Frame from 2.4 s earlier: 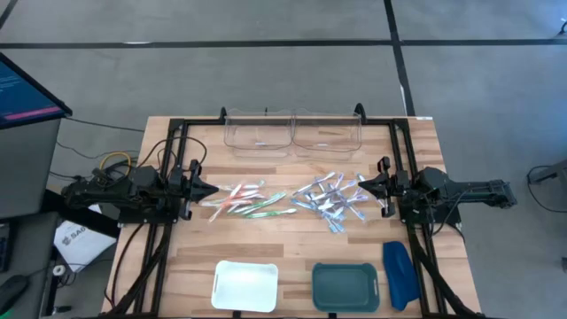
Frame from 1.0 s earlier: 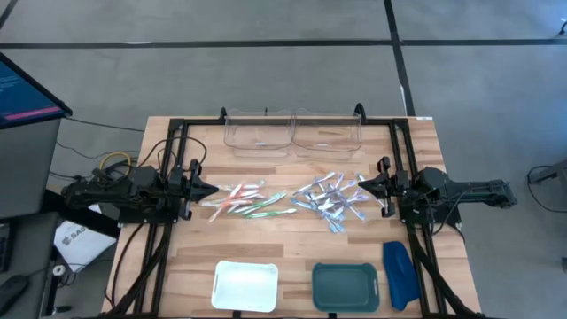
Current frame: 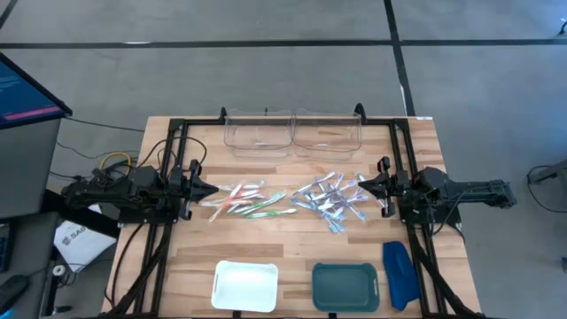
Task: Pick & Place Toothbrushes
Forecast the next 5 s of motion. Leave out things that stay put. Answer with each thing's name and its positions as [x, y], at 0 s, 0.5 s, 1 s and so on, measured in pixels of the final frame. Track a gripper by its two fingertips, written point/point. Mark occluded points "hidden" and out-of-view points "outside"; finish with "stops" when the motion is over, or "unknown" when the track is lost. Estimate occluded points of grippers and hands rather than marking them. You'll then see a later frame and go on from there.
robot's left gripper: [219, 190]/[219, 191] [219, 190]/[219, 191] [219, 190]/[219, 191] [219, 190]/[219, 191] [219, 190]/[219, 191] [219, 190]/[219, 191] [189, 171]/[189, 172] [210, 183]/[210, 183] [238, 195]/[237, 195] stops

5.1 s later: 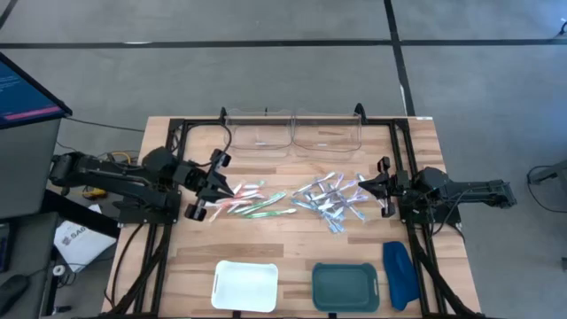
robot's left gripper: [234, 195]/[234, 196] [229, 205]/[228, 205] [239, 192]/[239, 193] [238, 198]/[237, 198] [237, 201]/[237, 201] [247, 191]/[246, 192] [256, 184]/[256, 185] [257, 184]/[257, 185] [261, 176]/[261, 177] [269, 174]/[269, 175] [281, 177]/[281, 177]
robot's right gripper: [358, 184]/[358, 184] [403, 161]/[403, 161] [415, 157]/[415, 157] [392, 157]/[392, 157] [364, 159]/[364, 159] [341, 165]/[341, 165] [336, 164]/[336, 164] [336, 164]/[336, 164] [333, 158]/[333, 158] stops

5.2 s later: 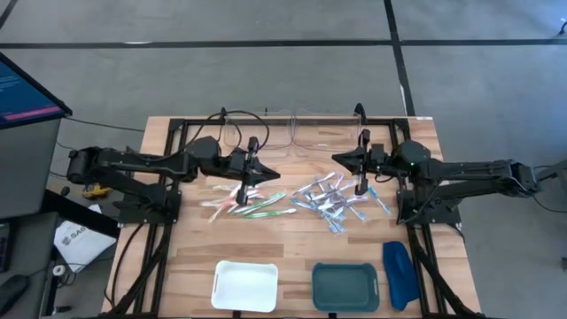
robot's right gripper: [331, 156]/[331, 156] [331, 154]/[331, 154] [316, 164]/[316, 164] [320, 178]/[320, 178] [338, 200]/[338, 200] [344, 213]/[344, 207] [343, 217]/[343, 209] [337, 209]/[337, 202] stops

